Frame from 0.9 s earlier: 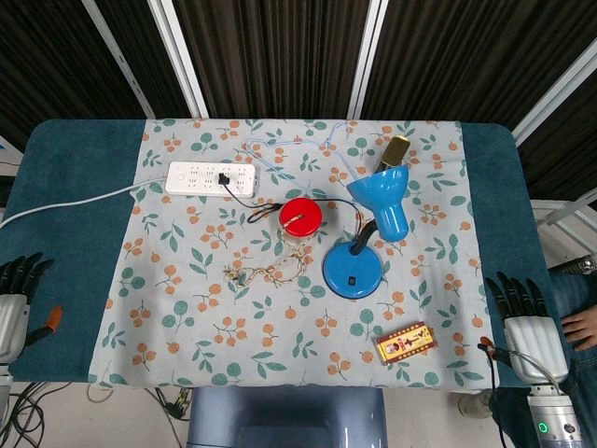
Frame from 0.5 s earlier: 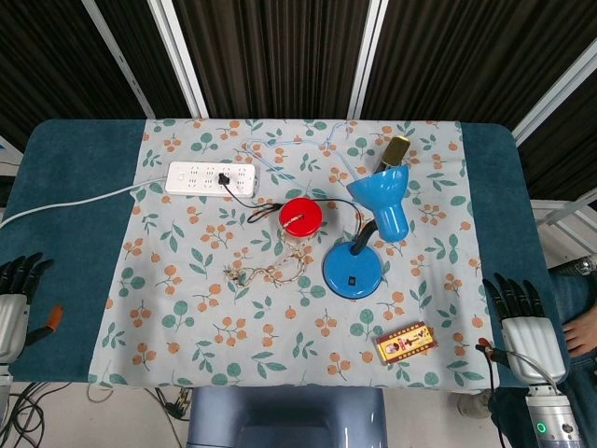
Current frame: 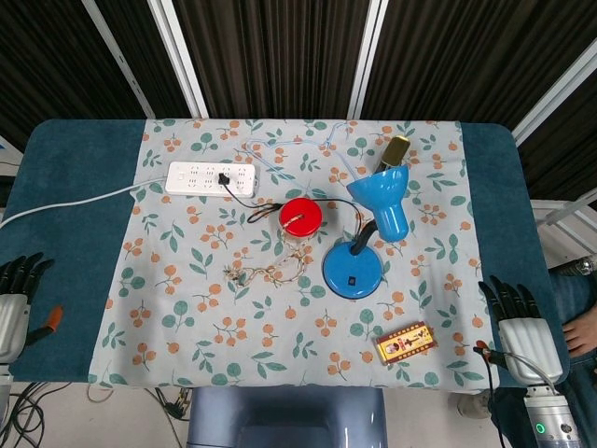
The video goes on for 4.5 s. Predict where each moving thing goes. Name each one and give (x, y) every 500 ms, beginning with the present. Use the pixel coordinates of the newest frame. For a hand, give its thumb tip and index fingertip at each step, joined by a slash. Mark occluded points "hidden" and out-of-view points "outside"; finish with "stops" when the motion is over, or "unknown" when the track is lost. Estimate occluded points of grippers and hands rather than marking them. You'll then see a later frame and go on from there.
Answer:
right robot hand: (479, 342)/(479, 282) (457, 343)/(451, 286) (418, 318)/(401, 280) (385, 316)/(366, 283) (377, 313)/(356, 281) (371, 311)/(351, 279) (370, 312)/(351, 279) (371, 312)/(351, 279) (373, 306)/(352, 276) (398, 291)/(383, 252)

